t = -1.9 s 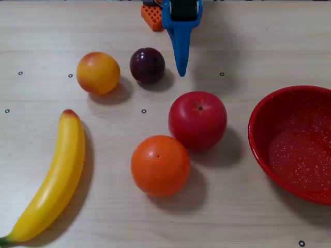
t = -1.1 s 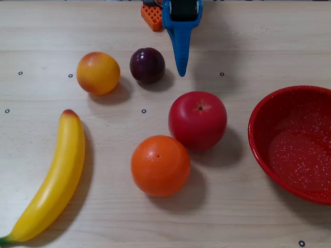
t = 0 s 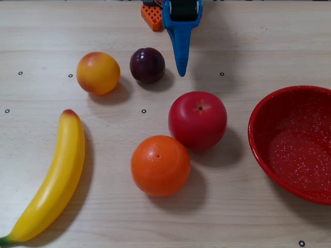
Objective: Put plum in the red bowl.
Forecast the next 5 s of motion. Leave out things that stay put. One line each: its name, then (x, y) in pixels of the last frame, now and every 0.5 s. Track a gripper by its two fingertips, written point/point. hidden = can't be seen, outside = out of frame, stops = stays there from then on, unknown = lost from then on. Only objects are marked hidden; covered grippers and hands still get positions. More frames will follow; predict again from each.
blue robot gripper: (181, 72)/(182, 75) (181, 72)/(182, 75) (170, 69)/(170, 72) (167, 35)/(168, 34) (141, 25)/(142, 24) (137, 24)/(149, 44) (140, 28)/(159, 56) (136, 40)/(158, 68) (137, 42)/(161, 70) (137, 48)/(160, 76) (137, 52)/(159, 79)

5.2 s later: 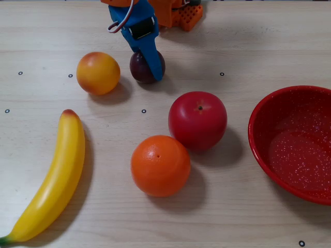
dark purple plum: (147, 66) (147, 66) (145, 63) (143, 59) (144, 45) (188, 45) (232, 45) (278, 72) (317, 114) (318, 144) (320, 164)
blue robot gripper: (138, 53)/(159, 80) (139, 54)/(163, 81) (137, 54)/(159, 80) (135, 50)/(157, 77) (133, 34)/(160, 63) (171, 38)/(211, 61) (210, 42)/(262, 58) (254, 70)/(303, 75) (293, 109)/(330, 103) (292, 128)/(330, 121) (290, 132)/(324, 125)

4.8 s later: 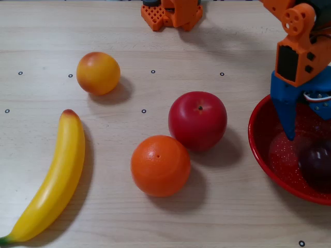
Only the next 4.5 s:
dark purple plum: (318, 162) (323, 166) (327, 169) (329, 173) stops
blue robot gripper: (291, 139)/(330, 131) (288, 121)/(315, 116) (285, 103)/(298, 101) (265, 80)/(270, 80) (210, 44)/(213, 44) (177, 13)/(178, 12) (173, 20)/(174, 20) (174, 50)/(175, 51) (176, 73)/(176, 76) (178, 73)/(179, 76)

